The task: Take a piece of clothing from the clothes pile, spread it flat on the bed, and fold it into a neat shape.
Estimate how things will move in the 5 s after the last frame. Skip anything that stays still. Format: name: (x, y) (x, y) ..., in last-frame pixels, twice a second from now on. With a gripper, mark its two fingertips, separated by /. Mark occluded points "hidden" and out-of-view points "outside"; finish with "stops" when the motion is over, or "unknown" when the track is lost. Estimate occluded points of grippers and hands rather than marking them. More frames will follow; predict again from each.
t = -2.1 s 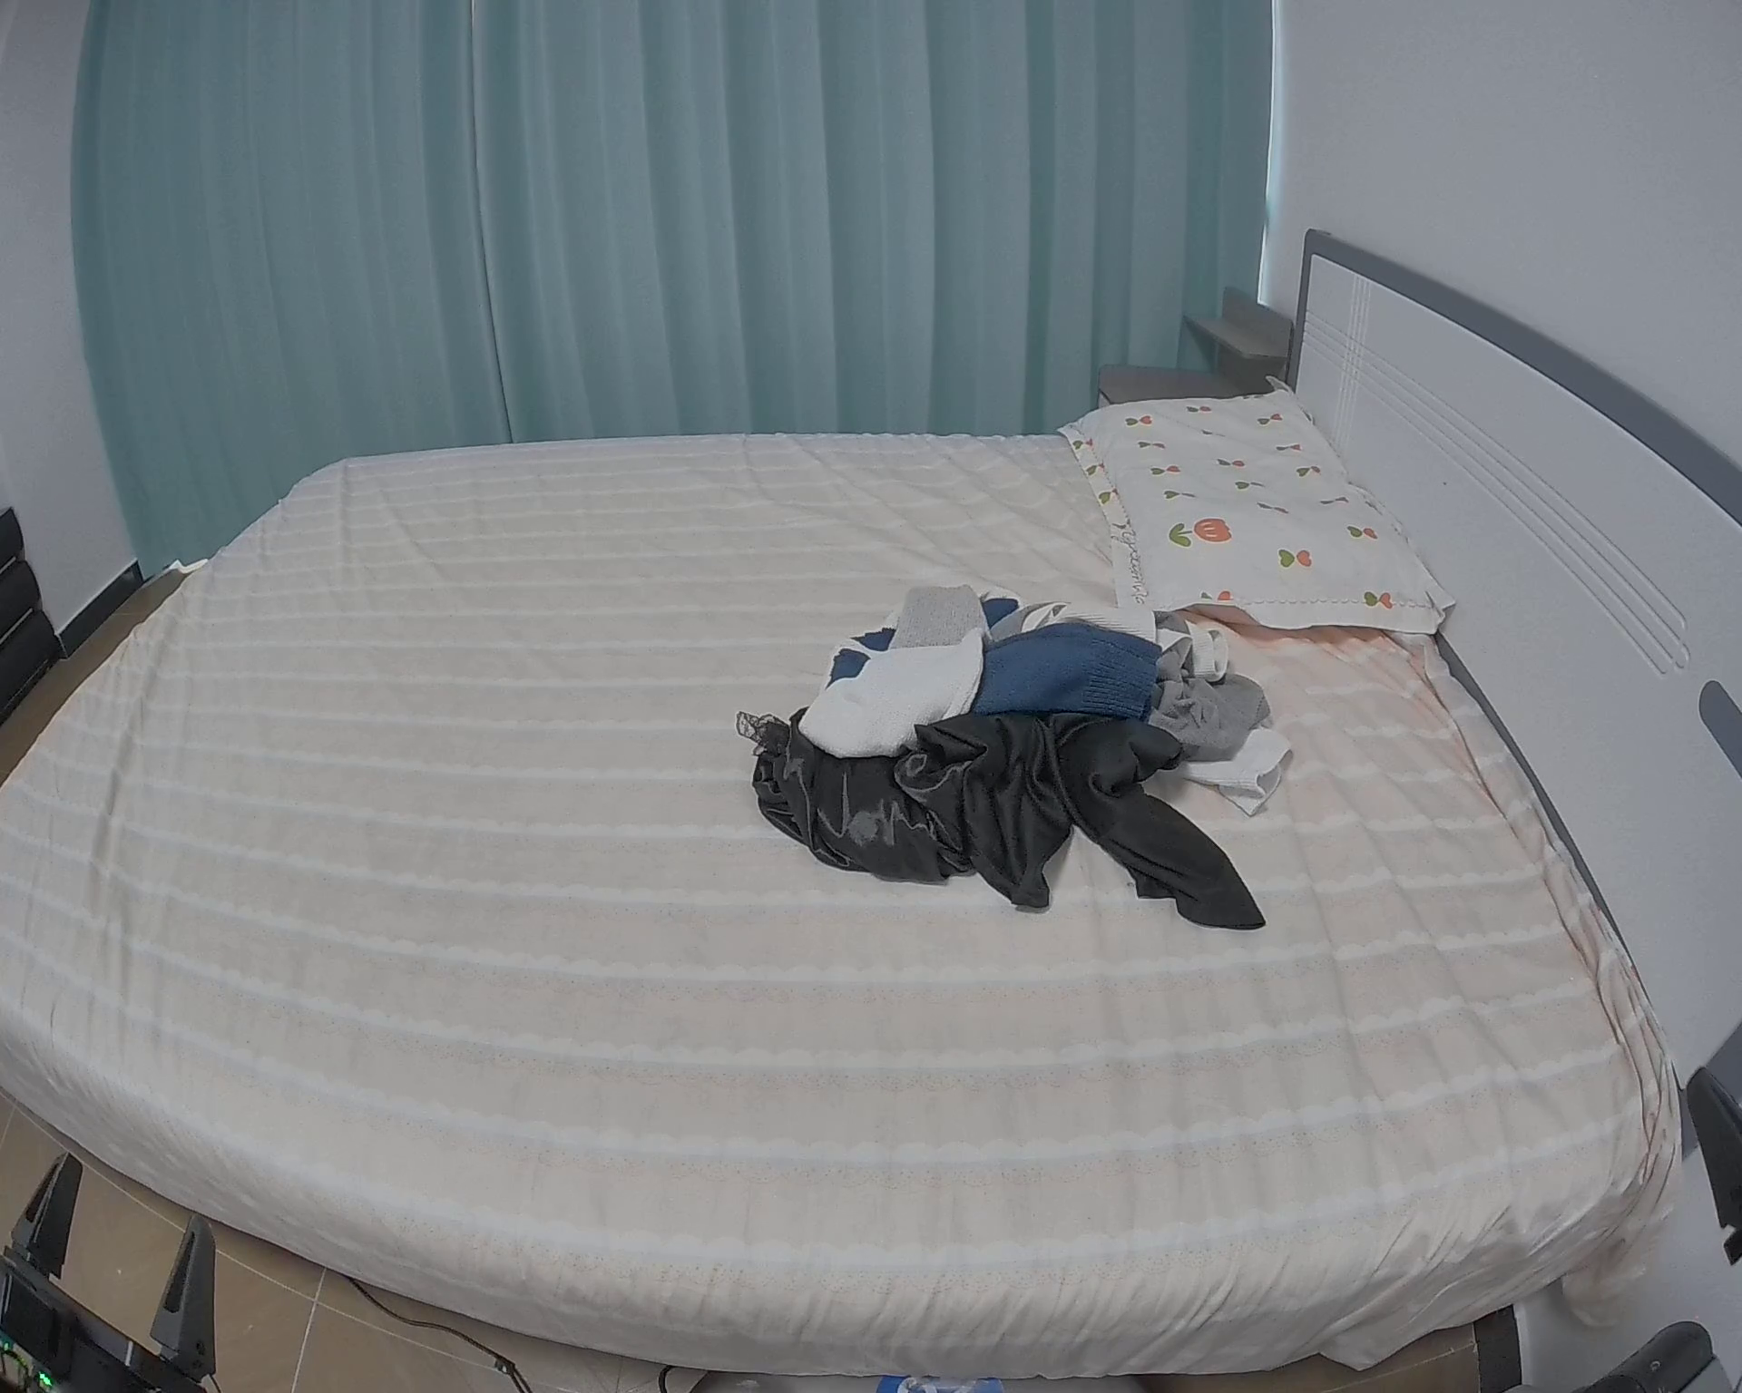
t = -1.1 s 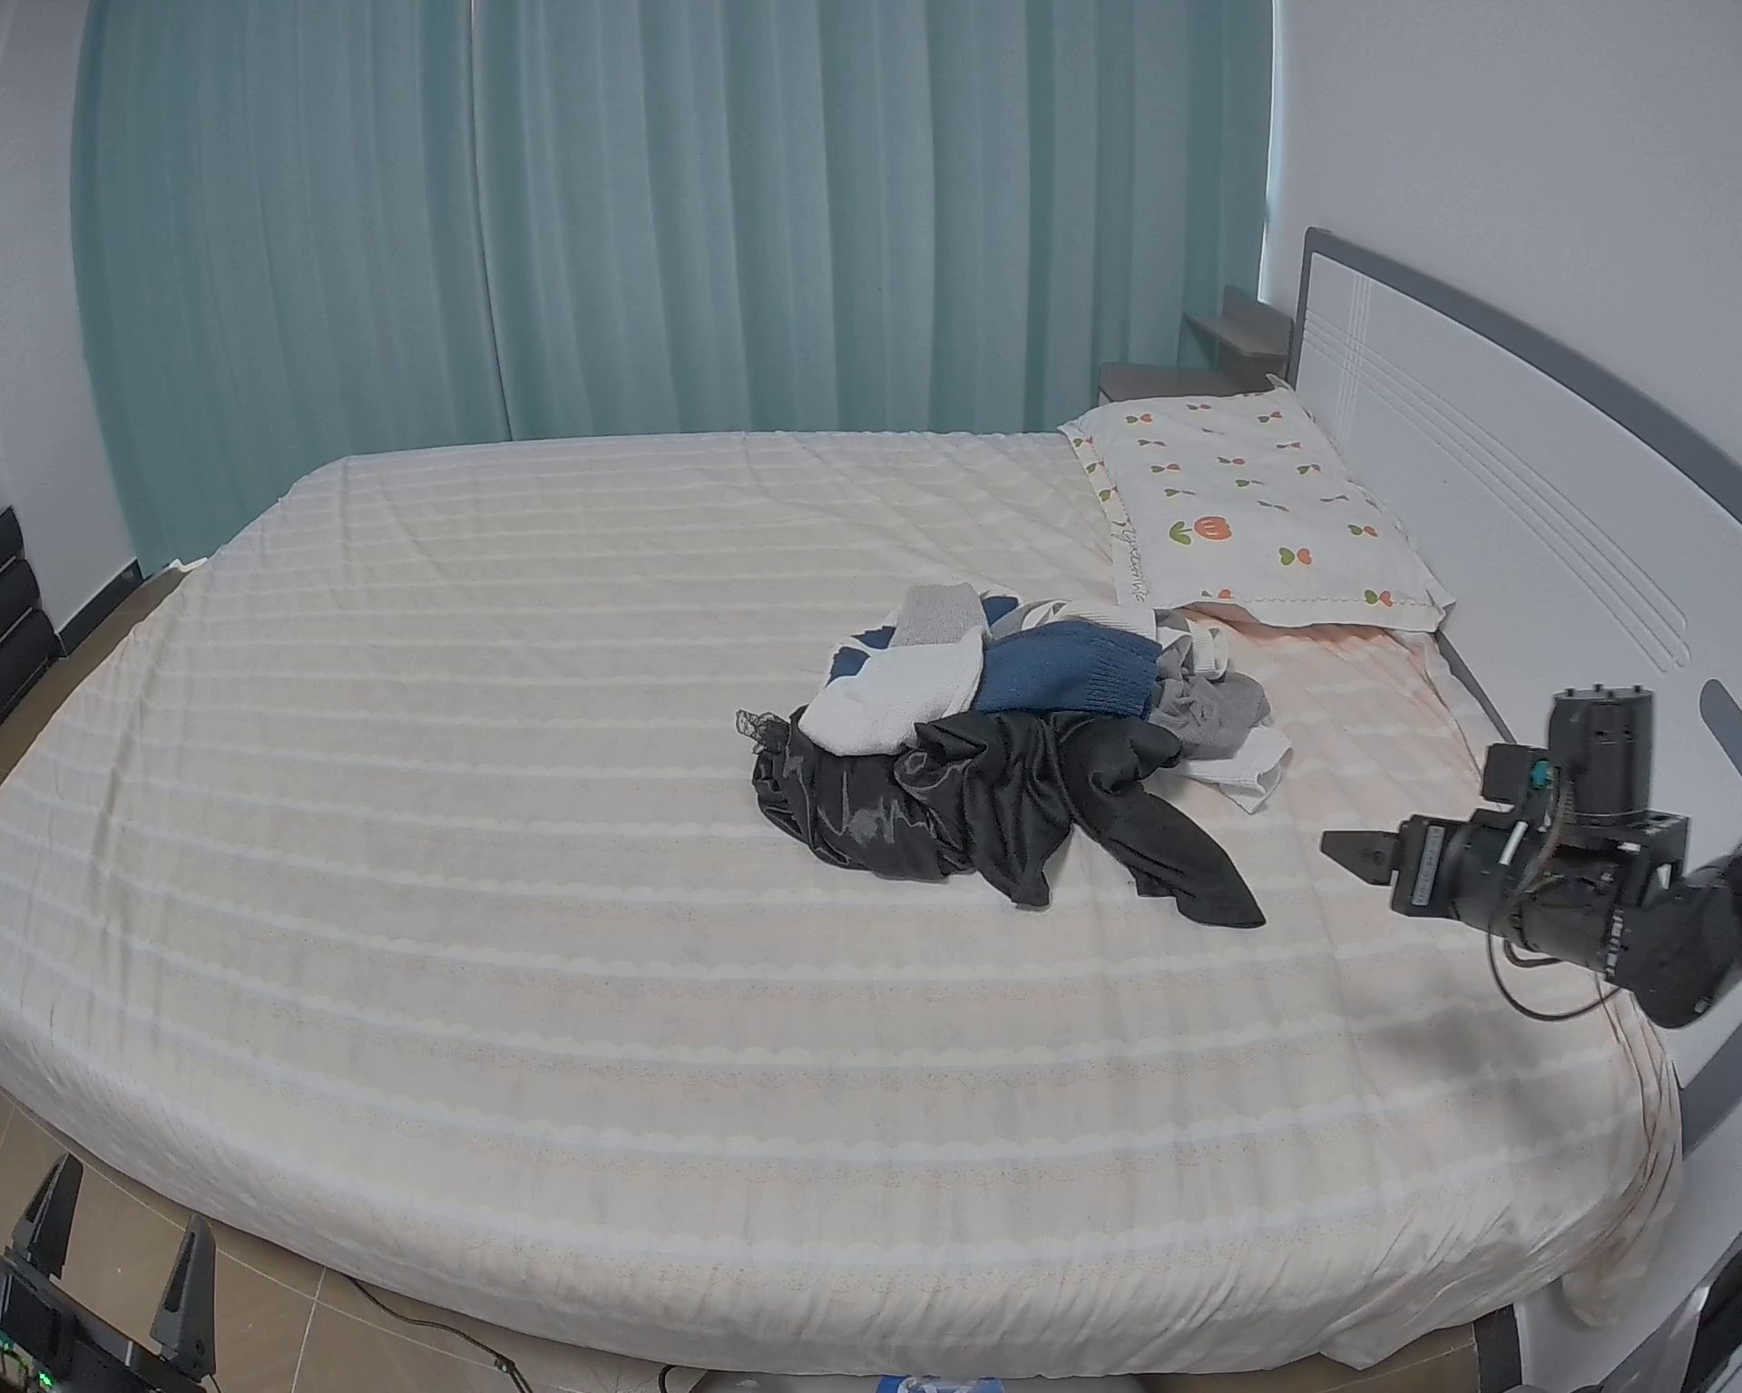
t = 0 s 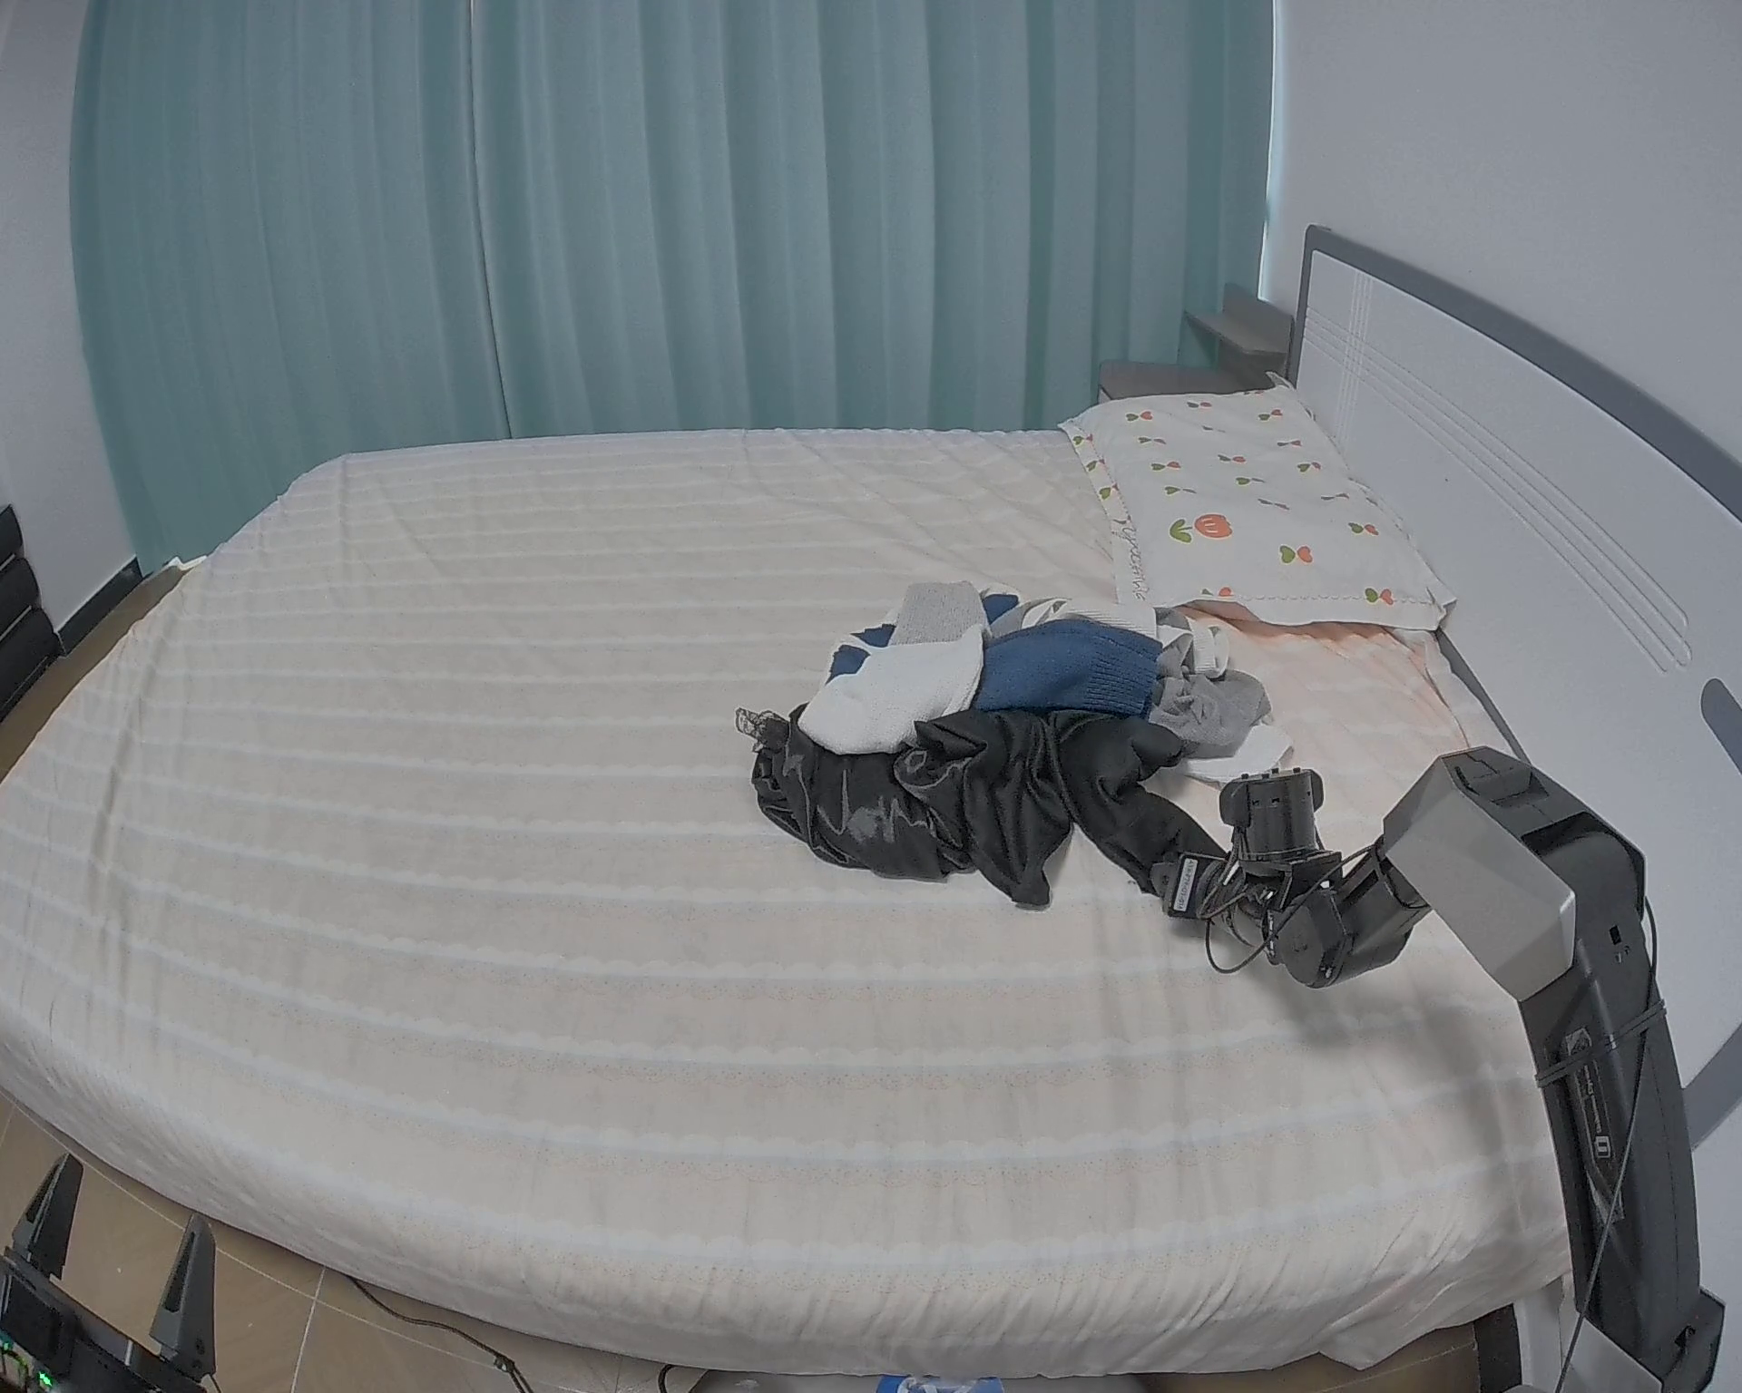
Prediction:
black long-sleeved shirt: (1064, 794) (1081, 812) (1097, 829) (1113, 846) (1124, 879) (1130, 977) (1100, 985) (1092, 989) (1084, 993) (1077, 999) (1073, 1014)
robot's left gripper: (76, 1160)/(199, 1220) (76, 1160)/(198, 1220) (75, 1159)/(198, 1219) (51, 1026)/(147, 1074) (315, 934)/(439, 931) (711, 1008)/(862, 972) (845, 1068)/(986, 1002) (913, 1081)/(1039, 971) (916, 1046)/(1028, 918) (928, 1068)/(1038, 938) (951, 1025)/(1030, 913)
robot's right gripper: (1158, 865)/(1234, 880) (1214, 864)/(1221, 866) (1227, 900)/(1234, 903) (1243, 938)/(1250, 941) (1250, 986)/(1256, 990) (1220, 1072)/(1225, 1073) (1124, 1035)/(1129, 1036) (1034, 943)/(1040, 945) (1032, 1042)/(1038, 1040) (993, 1024)/(999, 1022) (980, 903)/(986, 902)

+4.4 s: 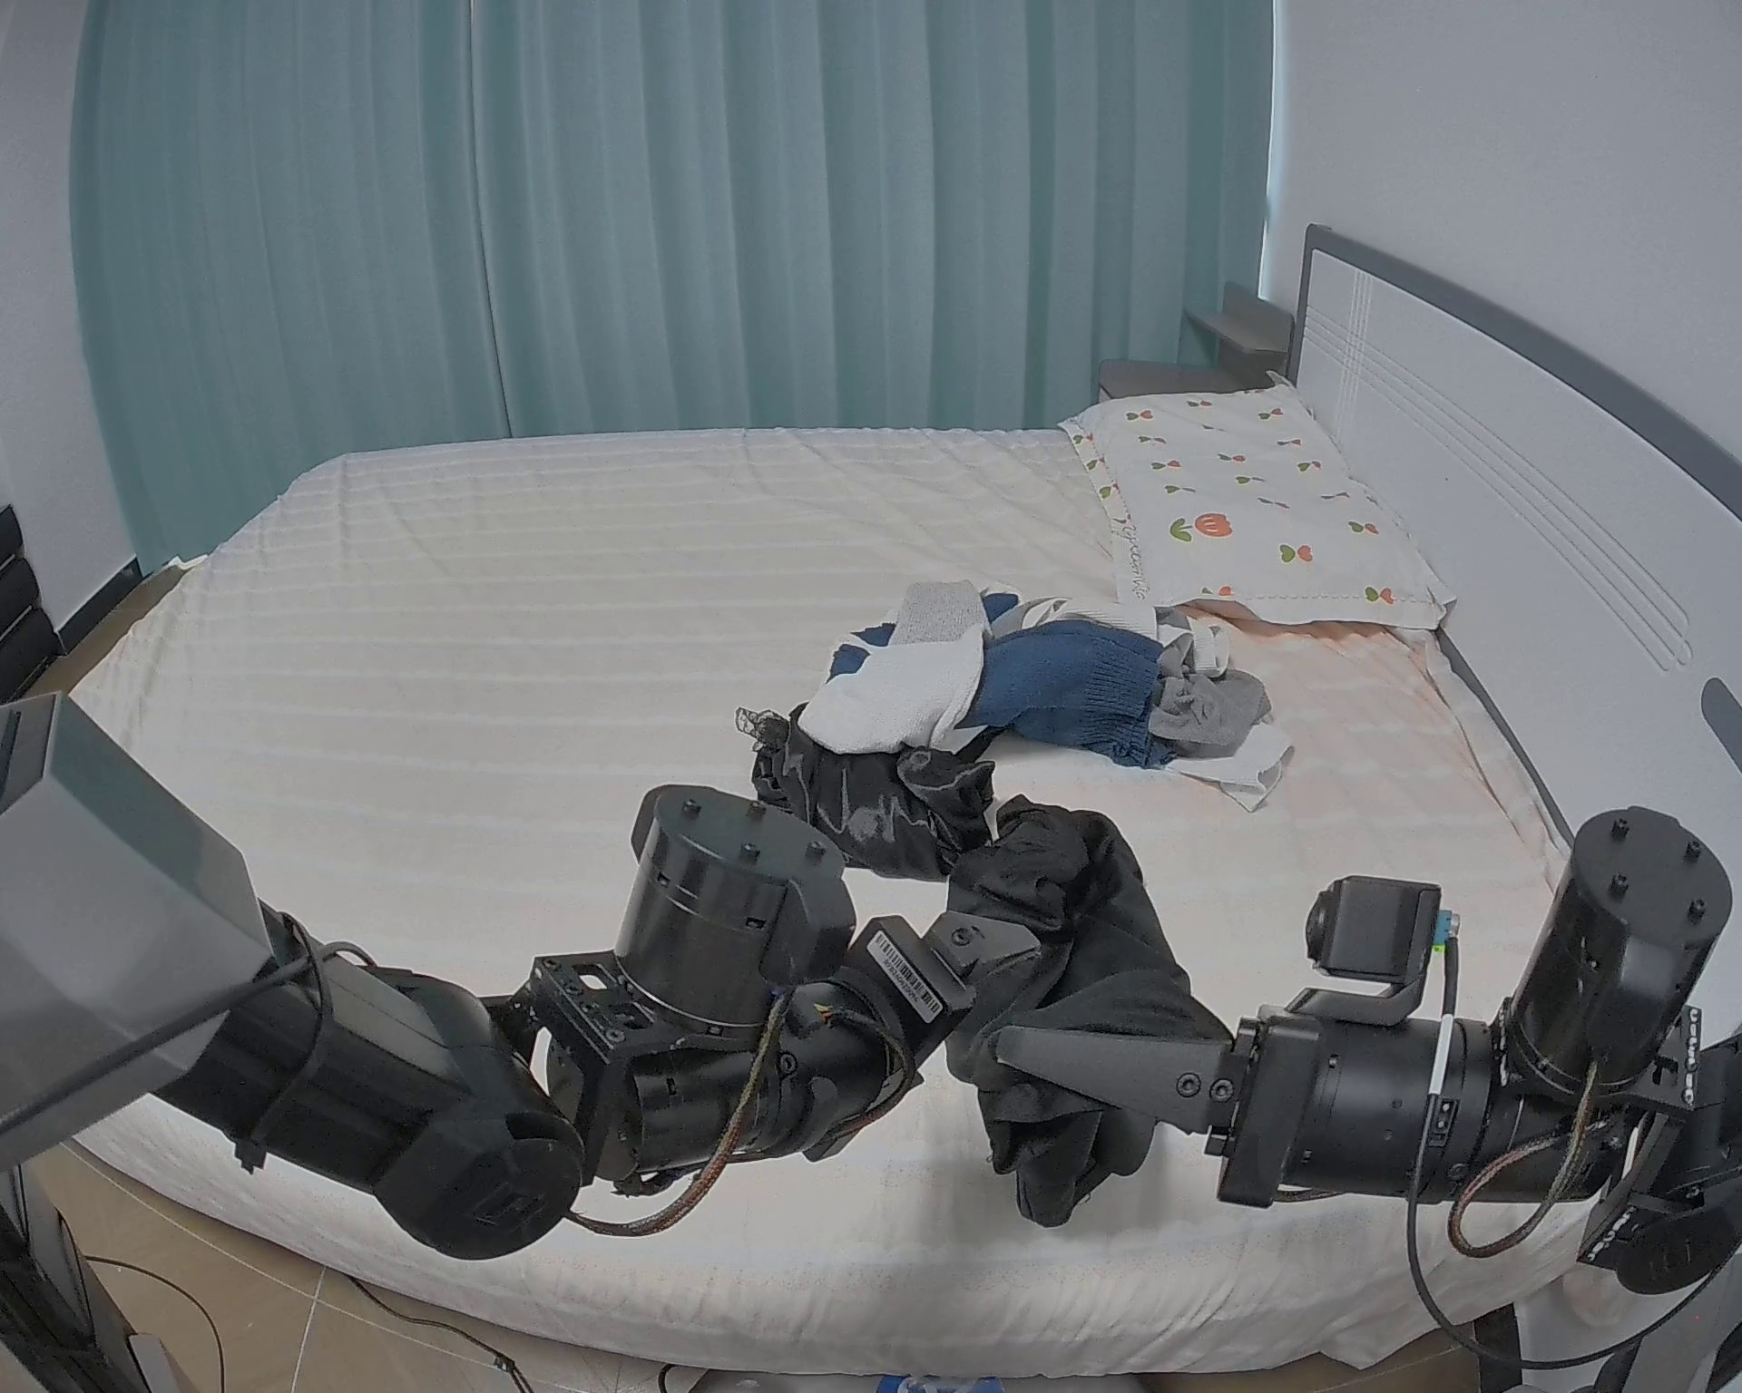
black long-sleeved shirt: (1078, 996) (1074, 1011) (1083, 922) (1089, 911) (963, 818) (873, 777) (854, 848) (857, 923) (866, 923) (880, 906) (869, 880)
robot's left gripper: (917, 1069)/(1029, 943) (944, 1044)/(1044, 907) (981, 994)/(987, 987) (884, 968)/(889, 961) (728, 778)/(733, 769) (581, 514)/(586, 504) (586, 710)/(591, 702) (618, 825)/(625, 818) (606, 816)/(612, 808) (591, 796)/(596, 788) (537, 749)/(542, 741)
robot's right gripper: (1013, 1029)/(1019, 1028) (965, 936)/(971, 935) (1044, 681)/(1045, 686) (1174, 554)/(1174, 562) (1242, 583)/(1245, 589) (1269, 336)/(1272, 345) (1227, 658)/(1231, 664) (1200, 729)/(1205, 734) (1201, 736)/(1207, 742) (1204, 702)/(1209, 708) (1179, 631)/(1185, 638)

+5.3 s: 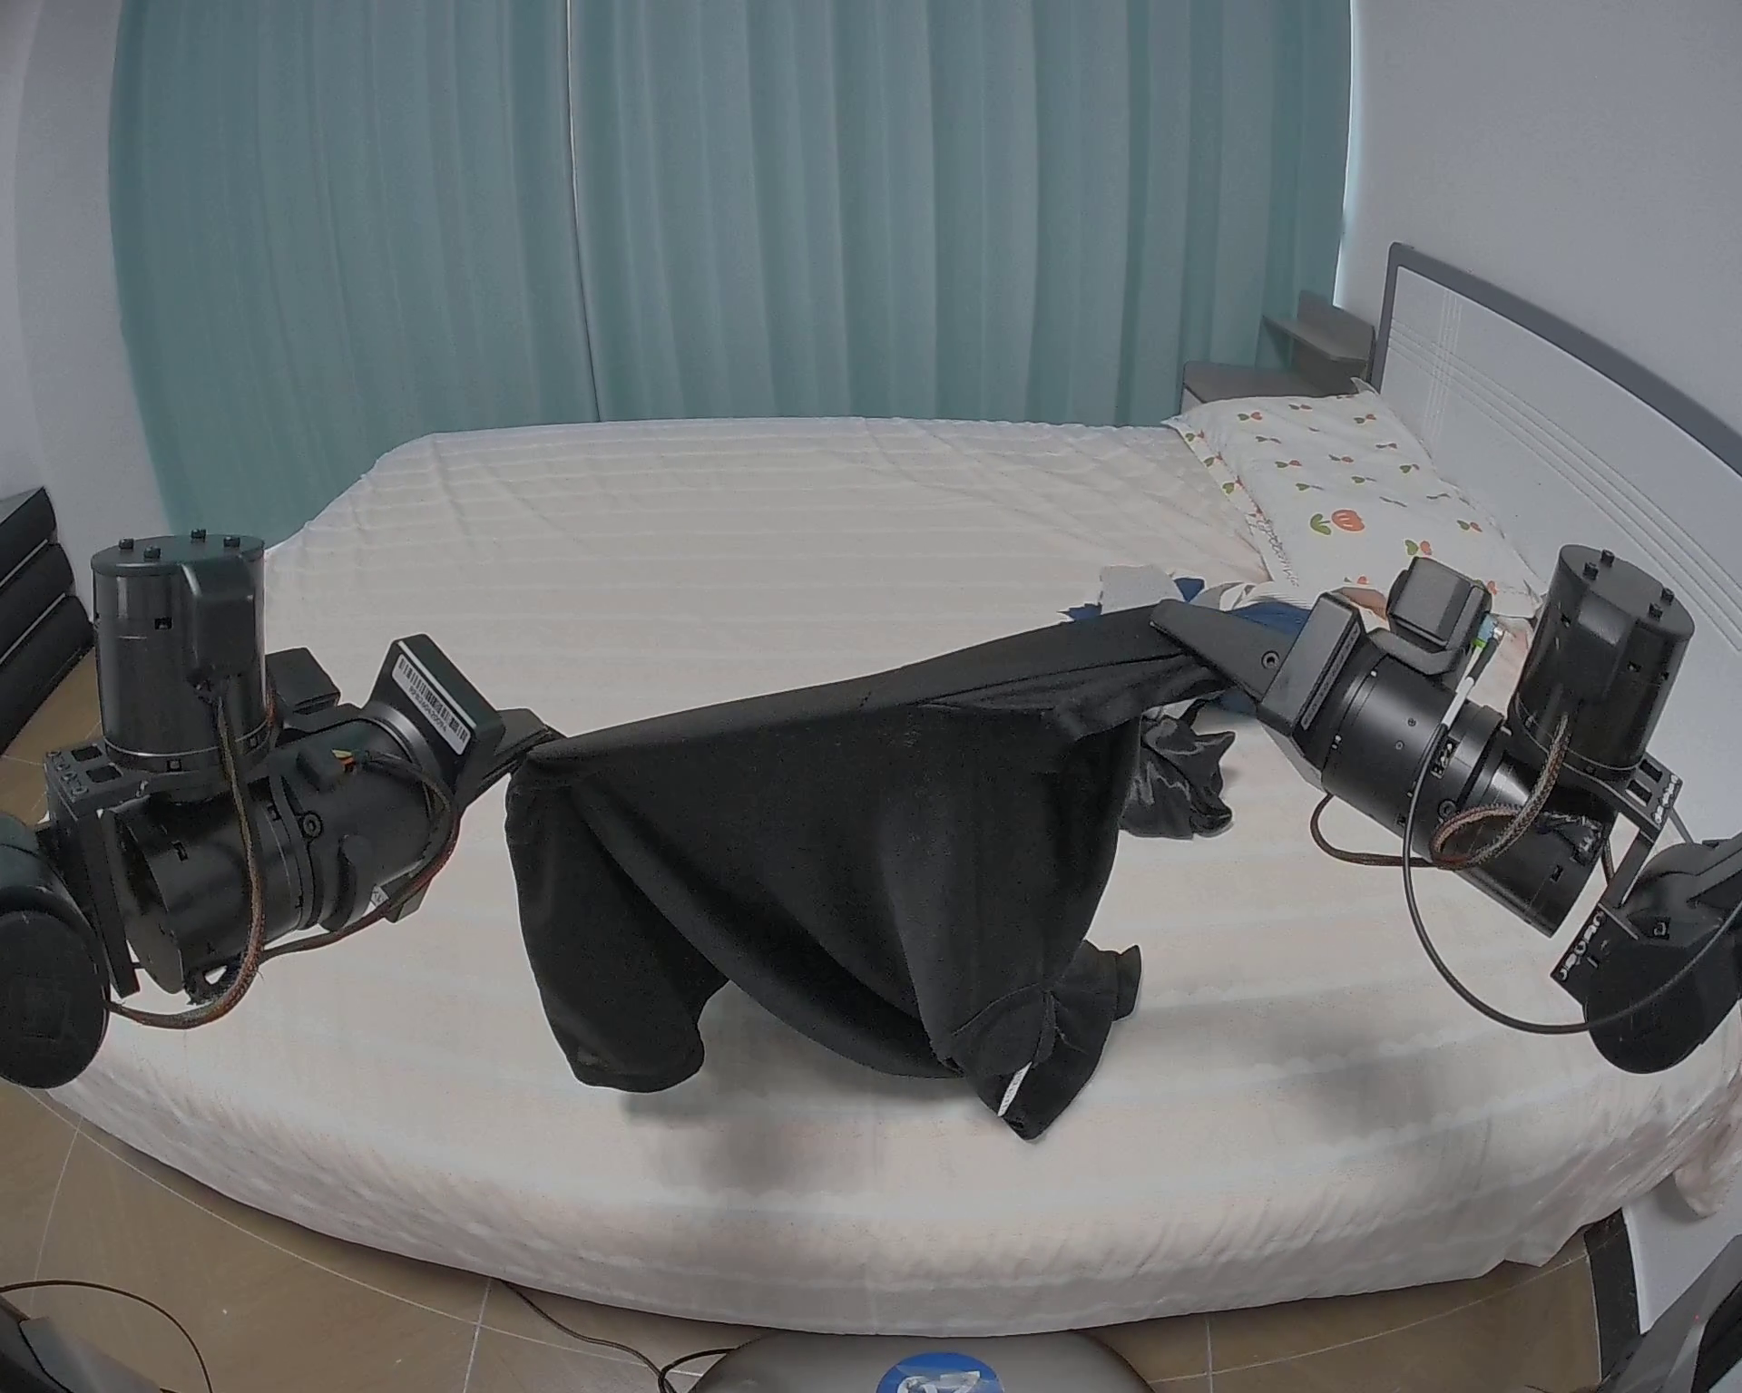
black long-sleeved shirt: (849, 865) (862, 889) (874, 913) (891, 905) (924, 806) (946, 748) (955, 781) (964, 815) (984, 887) (973, 966) (961, 1007)
robot's left gripper: (523, 733)/(528, 724) (501, 729)/(506, 720) (525, 788)/(530, 780) (564, 863)/(571, 856) (512, 669)/(517, 658) (550, 583)/(556, 572) (635, 642)/(641, 633) (685, 560)/(691, 552) (742, 600)/(749, 593) (782, 669)/(788, 663) (768, 770)/(849, 674)
robot's right gripper: (1182, 593)/(1188, 601) (1171, 586)/(1177, 594) (1178, 631)/(1184, 638) (1211, 683)/(1217, 689) (1432, 375)/(1431, 387) (1464, 115)/(1465, 130) (1337, 184)/(1341, 195) (1324, 232)/(1329, 241) (1298, 285)/(1304, 294) (1251, 455)/(1257, 462) (1156, 598)/(1233, 663)

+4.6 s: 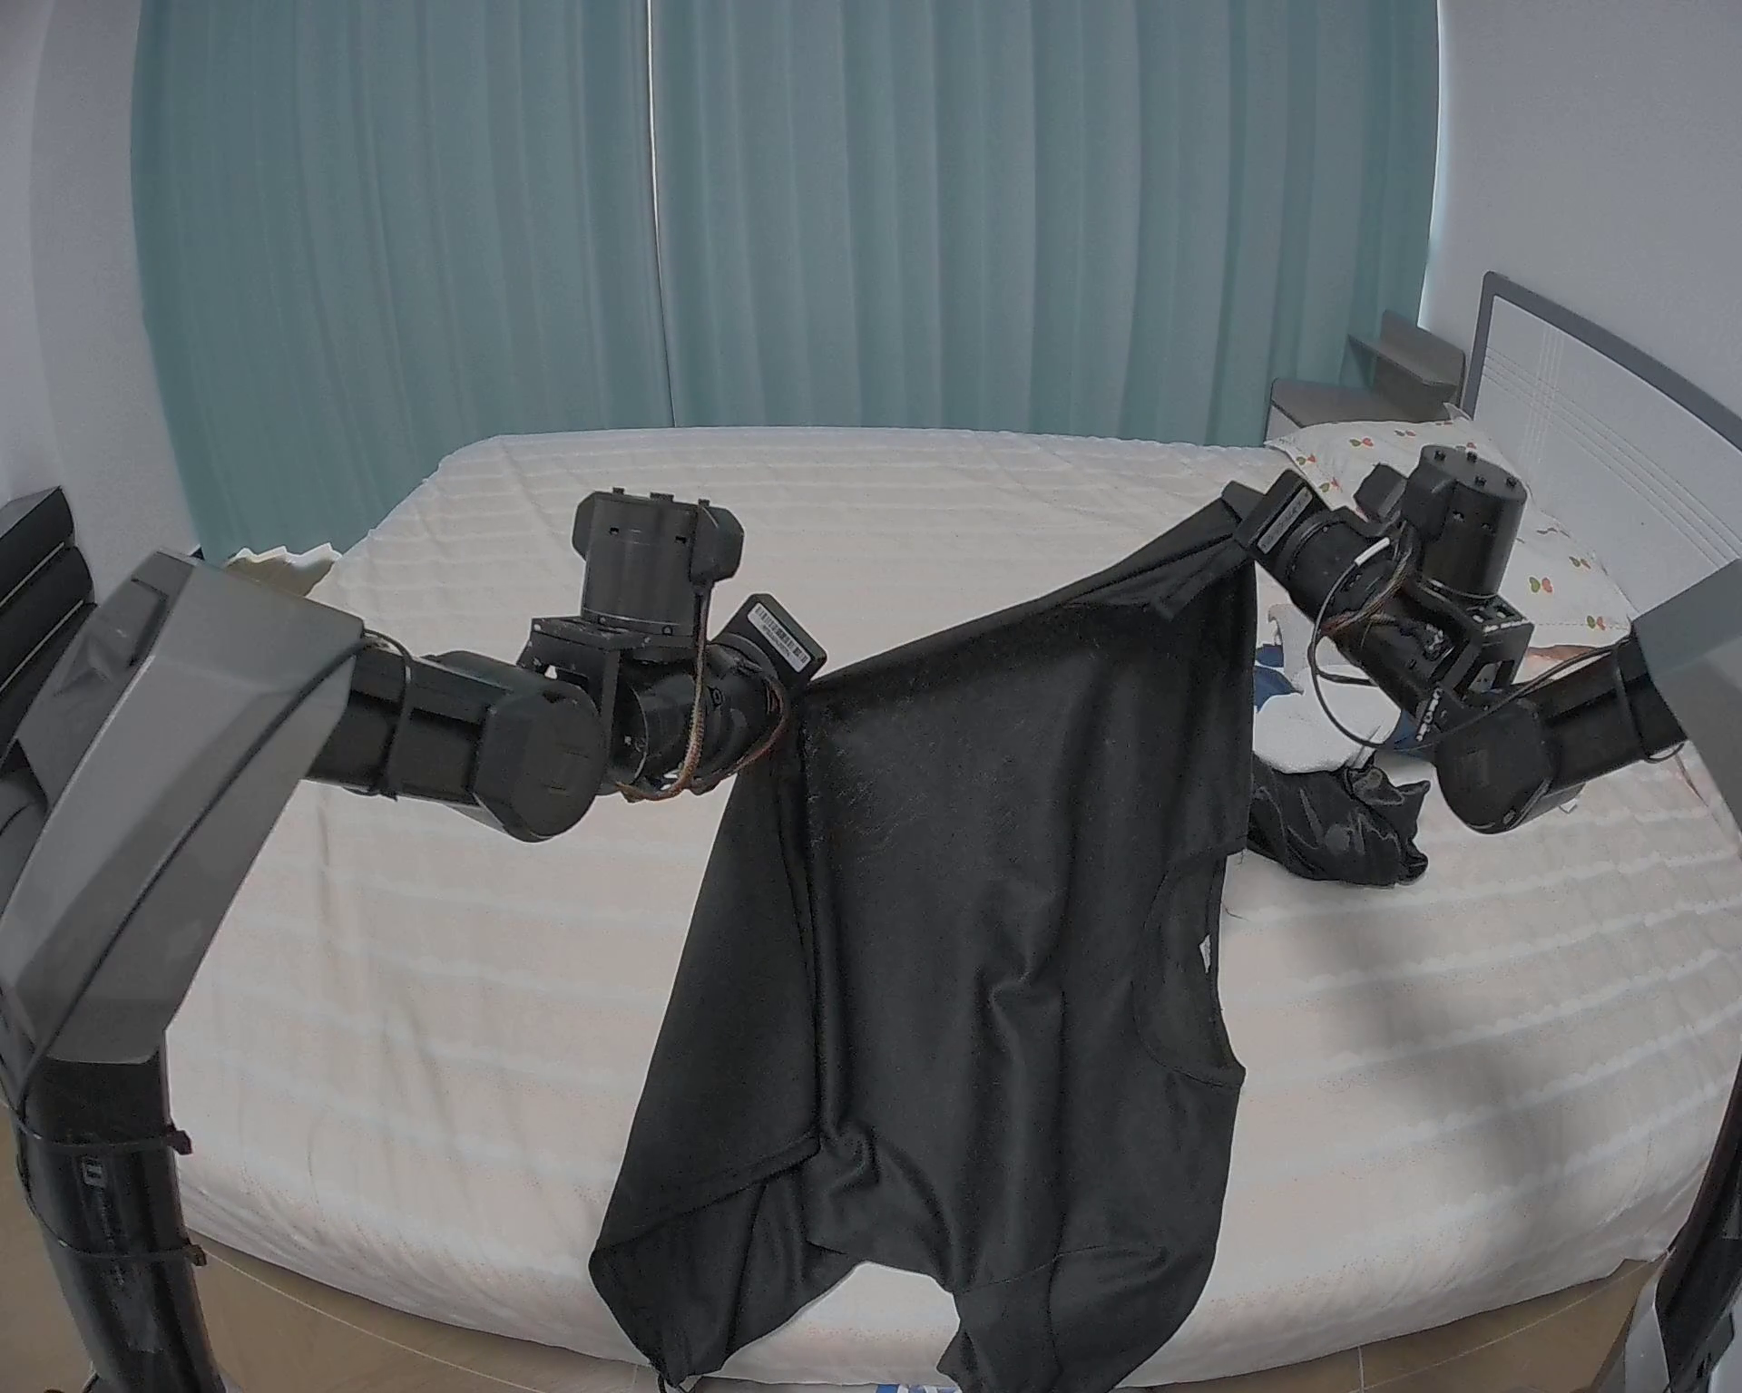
black long-sleeved shirt: (969, 982) (959, 1013) (950, 1044) (942, 1069) (942, 1069) (942, 1069) (942, 1069) (937, 1057) (905, 1030) stops
robot's left gripper: (789, 684)/(794, 678) (750, 775)/(830, 680) (695, 861)/(776, 769) (678, 995)/(775, 920) (723, 1000)/(831, 929) (741, 1009)/(807, 974) (727, 993)/(733, 990) (614, 842)/(620, 838) (535, 779)/(540, 775) (505, 811)/(576, 727) (505, 928)/(581, 839)
robot's right gripper: (1243, 485)/(1249, 492) (1152, 646)/(1231, 708) (1162, 784)/(1241, 836) (1165, 862)/(1244, 910) (1160, 876)/(1240, 923) (1150, 878)/(1231, 924) (1152, 881)/(1232, 927) (1156, 879)/(1236, 925) (1156, 888)/(1237, 933) (1155, 904)/(1235, 949) (1130, 852)/(1207, 897)

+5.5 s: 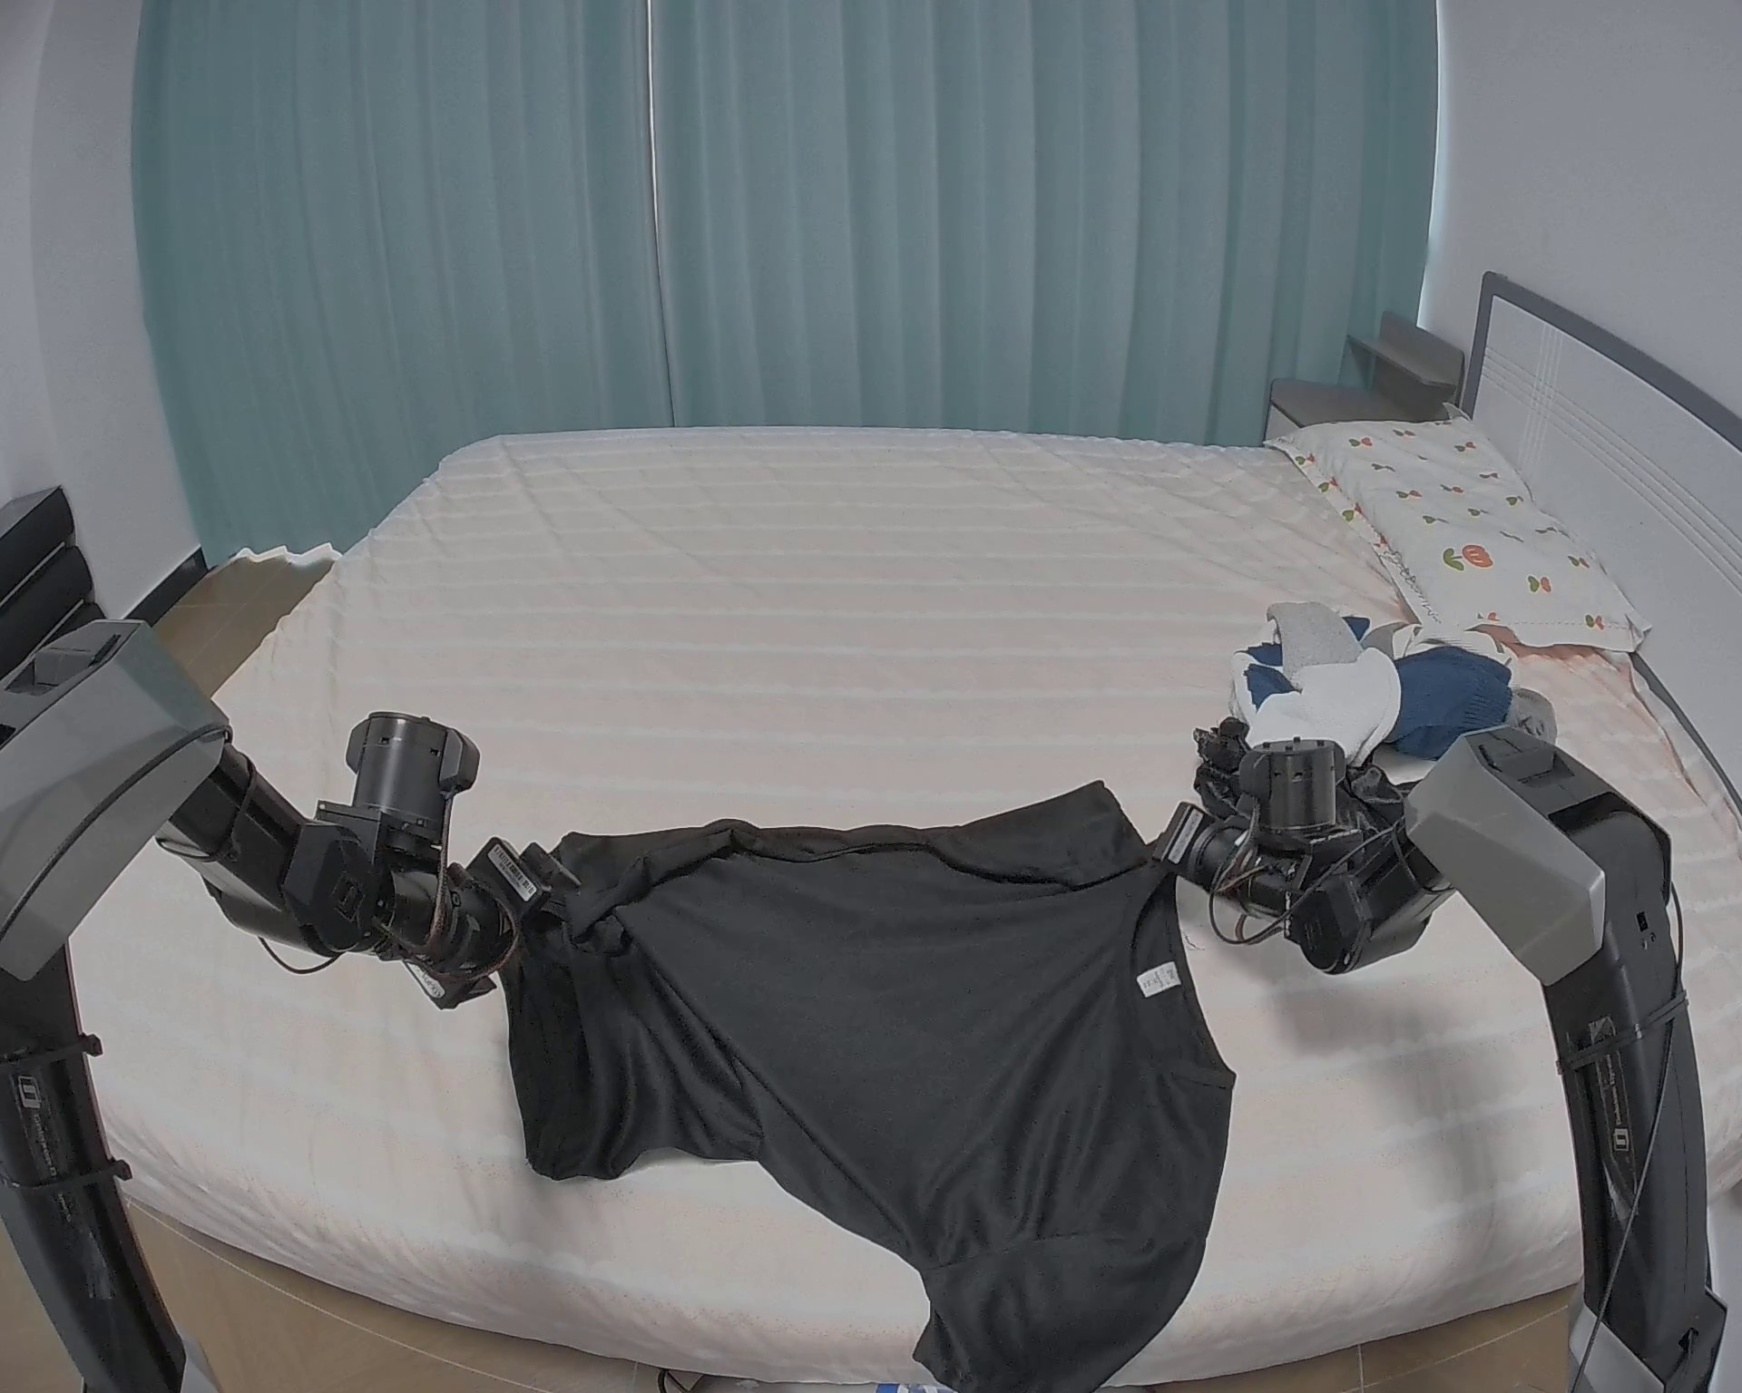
black long-sleeved shirt: (898, 1028) (908, 1017) (912, 1015) (912, 1015) (907, 972) (906, 961) (902, 960) (897, 960) (891, 967) (905, 995) (907, 1011)
robot's left gripper: (495, 978)/(575, 888) (497, 1035)/(582, 948) (493, 1077)/(585, 1000) (519, 1133)/(614, 1063) (516, 1135)/(612, 1065) (525, 1097)/(622, 1030) (555, 1077)/(561, 1074) (472, 1058)/(477, 1054) (441, 1054)/(446, 1050) (428, 1093)/(434, 1089) (423, 1127)/(429, 1124)
robot's right gripper: (1173, 829)/(1178, 832) (1205, 744)/(1224, 757) (1188, 825)/(1263, 871) (1223, 963)/(1304, 1008) (1204, 1011)/(1287, 1058) (1182, 1019)/(1266, 1068) (1169, 1028)/(1254, 1075) (1144, 1022)/(1233, 1066) (1200, 1059)/(1205, 1061) (1303, 1086)/(1308, 1087) (1317, 1118)/(1322, 1118)

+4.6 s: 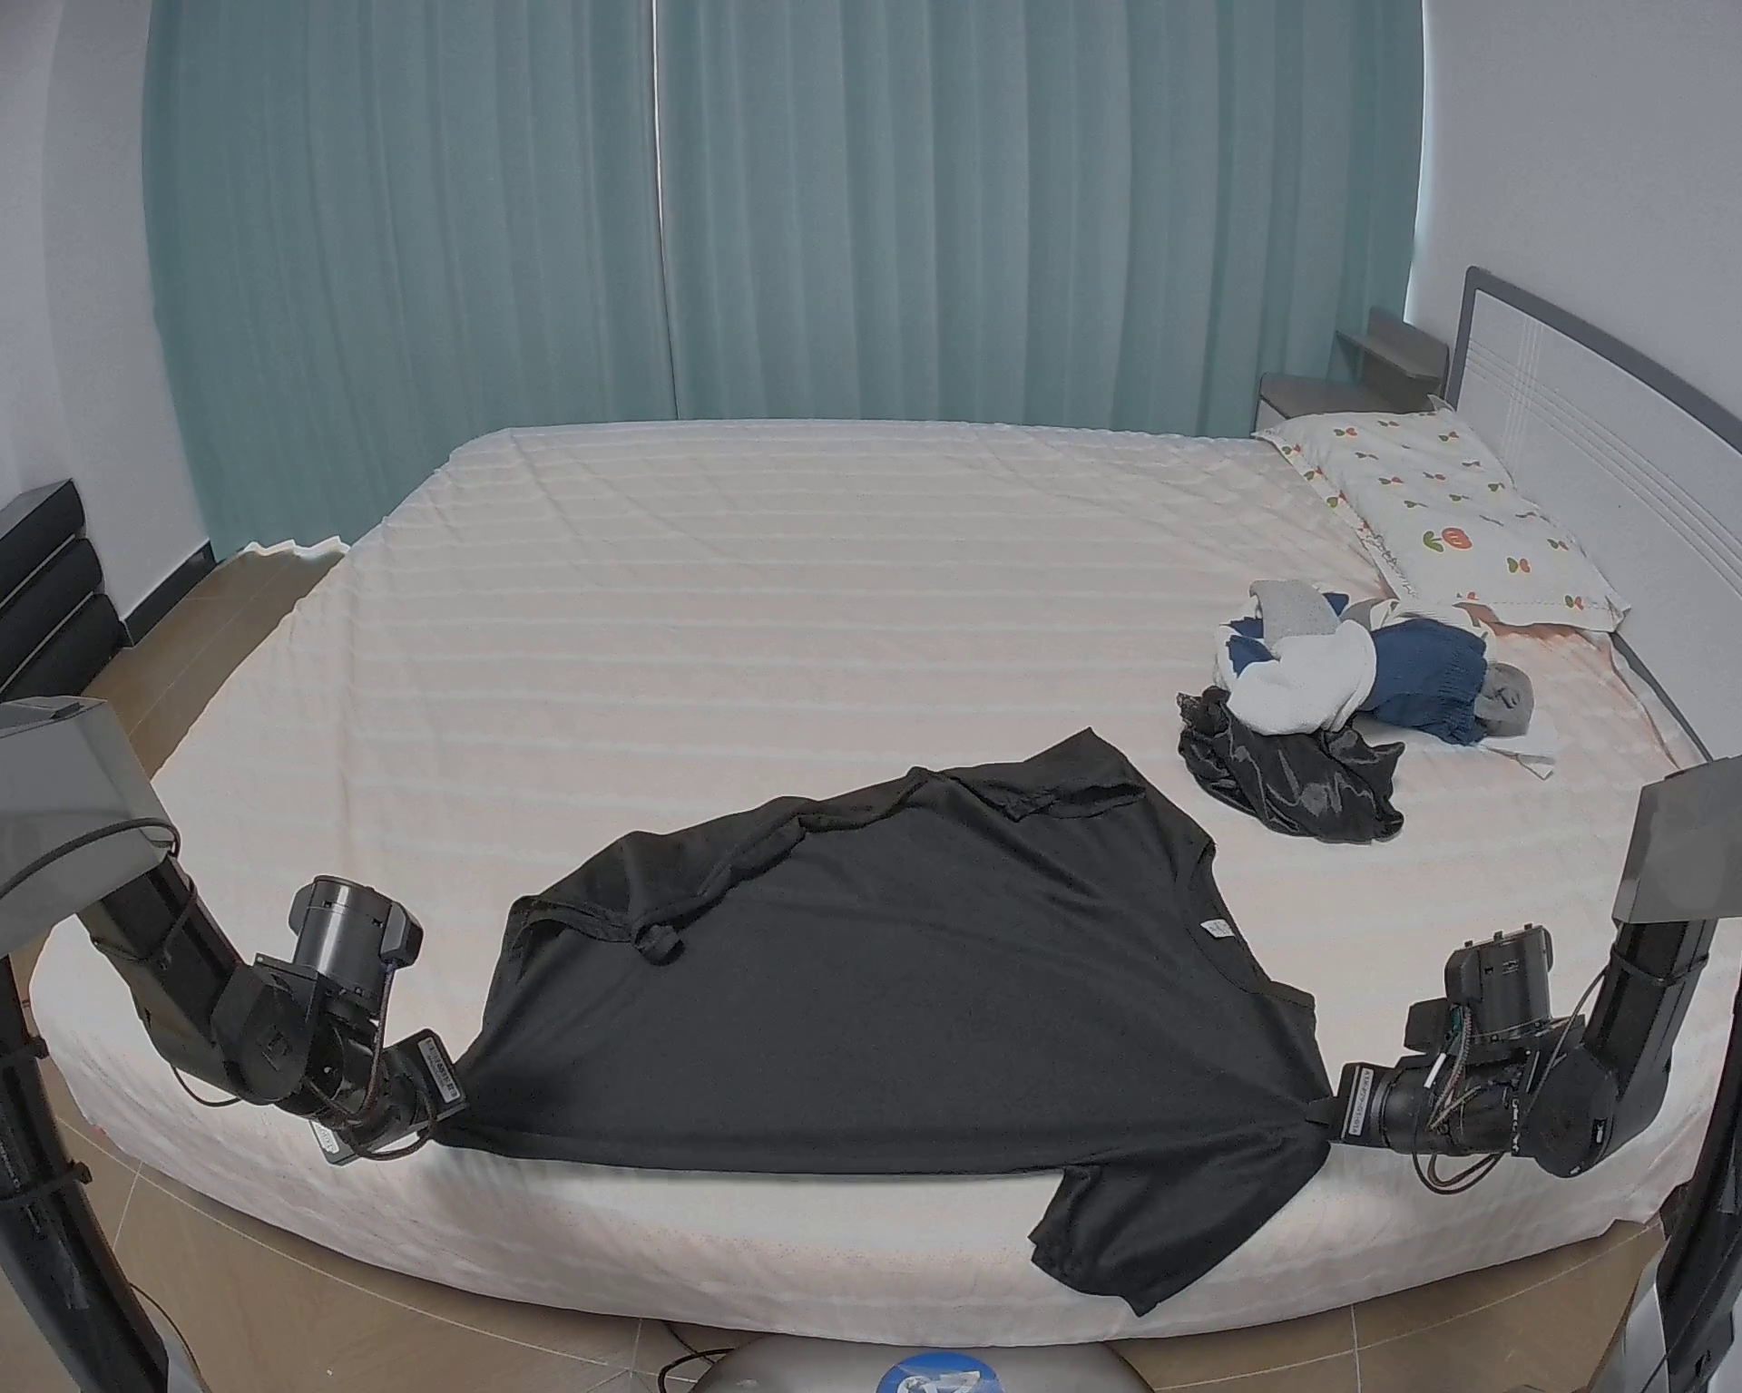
black long-sleeved shirt: (909, 1001) (907, 1014) (904, 1026) (904, 1059) (904, 1083) (904, 1088) (897, 1077) (892, 1070) stops
robot's left gripper: (422, 1113)/(427, 1110) (426, 1130)/(433, 1128) (396, 1139)/(503, 1089) (445, 1085)/(534, 1001) (533, 1041)/(623, 956) (604, 1023)/(682, 966) (587, 910)/(593, 906) (531, 754)/(536, 749) (473, 830)/(536, 766) (470, 917)/(539, 837) (474, 1054)/(541, 957)
robot's right gripper: (1316, 1100)/(1321, 1101) (1312, 1118)/(1318, 1119) (1279, 1053)/(1366, 1074) (1219, 946)/(1293, 1004) (1193, 958)/(1266, 1018) (1192, 962)/(1265, 1022) (1192, 964)/(1266, 1024) (1193, 967)/(1269, 1026) (1196, 961)/(1271, 1020) (1195, 926)/(1271, 987) (1136, 816)/(1213, 882)

